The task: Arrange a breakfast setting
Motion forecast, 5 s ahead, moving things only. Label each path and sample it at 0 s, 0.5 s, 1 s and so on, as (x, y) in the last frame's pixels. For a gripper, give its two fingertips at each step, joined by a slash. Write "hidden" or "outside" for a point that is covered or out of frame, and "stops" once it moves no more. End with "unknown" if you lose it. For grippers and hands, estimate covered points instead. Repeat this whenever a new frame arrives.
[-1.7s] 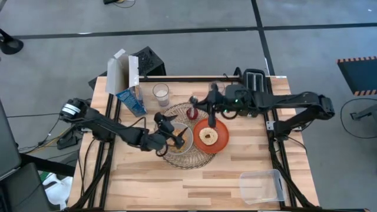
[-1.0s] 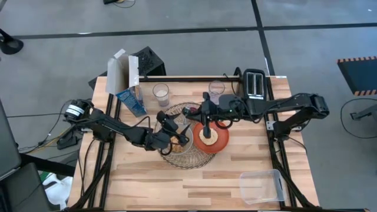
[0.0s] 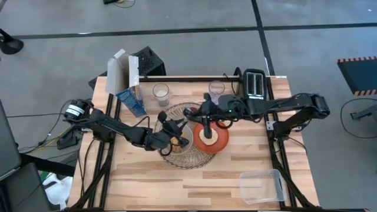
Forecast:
metal spoon with blue handle: (186, 118) (188, 141) (190, 158) (194, 154) (194, 153) (191, 145) (191, 135) (190, 131) (190, 128) (189, 126) (189, 125)
robot's left gripper: (186, 119)/(187, 121) (191, 144)/(191, 146) (192, 163)/(192, 165) (195, 158)/(194, 160) (195, 158)/(195, 159) (191, 146)/(191, 153) (183, 125)/(187, 133) (186, 119)/(190, 128) (187, 114)/(192, 122) (192, 113)/(194, 117) (193, 115)/(193, 115)
robot's right gripper: (188, 119)/(188, 116) (202, 137)/(201, 127) (198, 152)/(193, 143) (195, 162)/(188, 154) (192, 158)/(190, 156) (190, 147)/(189, 145) (190, 132)/(190, 130) (189, 128)/(190, 126) stops

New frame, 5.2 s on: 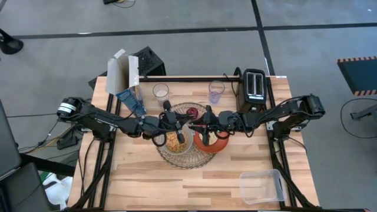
metal spoon with blue handle: (189, 124) (167, 134) (150, 141) (153, 139) (156, 137) (160, 135) stops
robot's left gripper: (193, 115)/(193, 115) (170, 117)/(170, 117) (151, 124)/(151, 124) (154, 124)/(154, 124) (158, 122)/(158, 122) (161, 121)/(161, 121) (162, 119)/(162, 119) (161, 119)/(161, 119) stops
robot's right gripper: (188, 127)/(189, 123) (201, 136)/(201, 126) (199, 147)/(198, 138) stops

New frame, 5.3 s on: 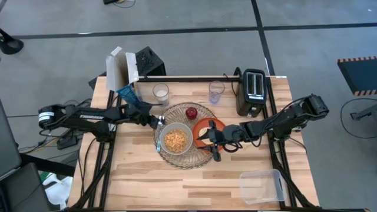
robot's left gripper: (157, 119)/(159, 120) (158, 126)/(159, 128) (159, 136)/(159, 136) (156, 134)/(156, 134) (149, 125)/(149, 125) stops
robot's right gripper: (197, 148)/(196, 140) (197, 148)/(196, 139) (198, 145)/(197, 137) (213, 132)/(213, 131) (227, 118)/(227, 117) (232, 119)/(232, 118) (234, 121)/(233, 120) stops

